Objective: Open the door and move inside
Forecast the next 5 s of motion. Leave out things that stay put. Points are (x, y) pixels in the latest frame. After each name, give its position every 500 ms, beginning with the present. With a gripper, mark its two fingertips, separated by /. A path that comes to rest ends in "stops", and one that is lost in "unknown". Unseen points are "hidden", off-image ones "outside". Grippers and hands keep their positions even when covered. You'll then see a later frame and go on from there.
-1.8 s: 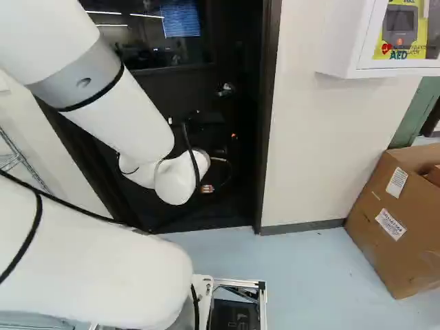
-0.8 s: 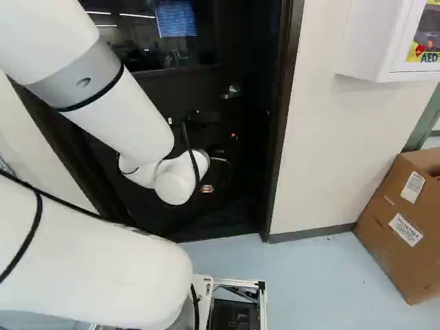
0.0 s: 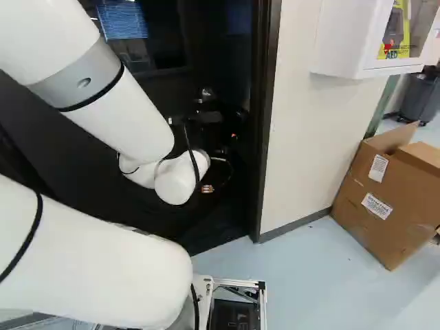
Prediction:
black door with window: (124, 118) (125, 123) (128, 128) (129, 131) (129, 131) (129, 131) (129, 131) (128, 130) (125, 130) (121, 129) (116, 128)
robot gripper: (199, 138)/(221, 138) (199, 138)/(221, 138) (199, 138)/(221, 138) (199, 137)/(221, 137) (199, 133)/(220, 133) (197, 126)/(216, 126) (193, 123)/(212, 123) (190, 120)/(207, 120) (185, 117)/(202, 117) (180, 115)/(196, 115) (174, 114)/(189, 114)

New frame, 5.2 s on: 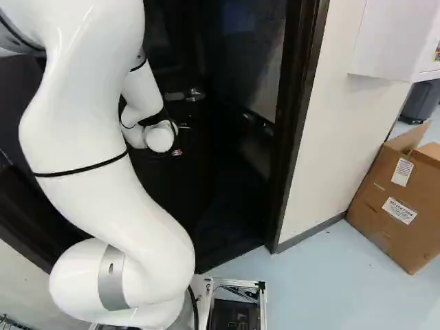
black door with window: (114, 127) (108, 127) (102, 126) (95, 126) (87, 126) (78, 126) (71, 126) (67, 127) (64, 127) stops
robot gripper: (171, 113)/(186, 113) (164, 113)/(179, 113) (156, 112)/(171, 112) (148, 112)/(163, 112) (139, 112)/(154, 112) (130, 112)/(144, 112) (122, 113)/(136, 113) (120, 113)/(134, 113) (124, 112)/(138, 112) (129, 112)/(142, 112) (135, 112)/(149, 112)

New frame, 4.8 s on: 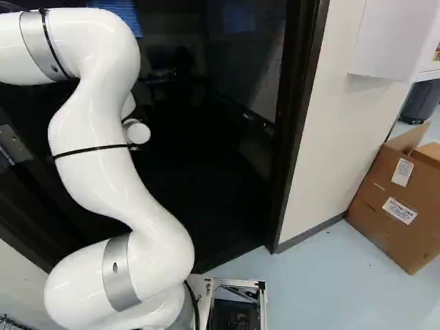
black door with window: (63, 128) (63, 128) (63, 128) (63, 128) (63, 128) (63, 128) (63, 128) (63, 128) (61, 129) (51, 137) (50, 150)
robot gripper: (132, 111)/(146, 111) (141, 112)/(156, 112) (153, 115)/(169, 115) (167, 121)/(184, 121) (177, 130)/(197, 130) (183, 139)/(205, 139) (185, 145)/(209, 145) stops

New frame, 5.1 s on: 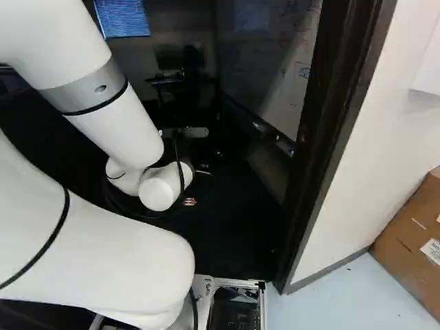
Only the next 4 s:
black door with window: (49, 151) (52, 165) (57, 177) (60, 190) (52, 204) (41, 219) (29, 243) (20, 278) (14, 306)

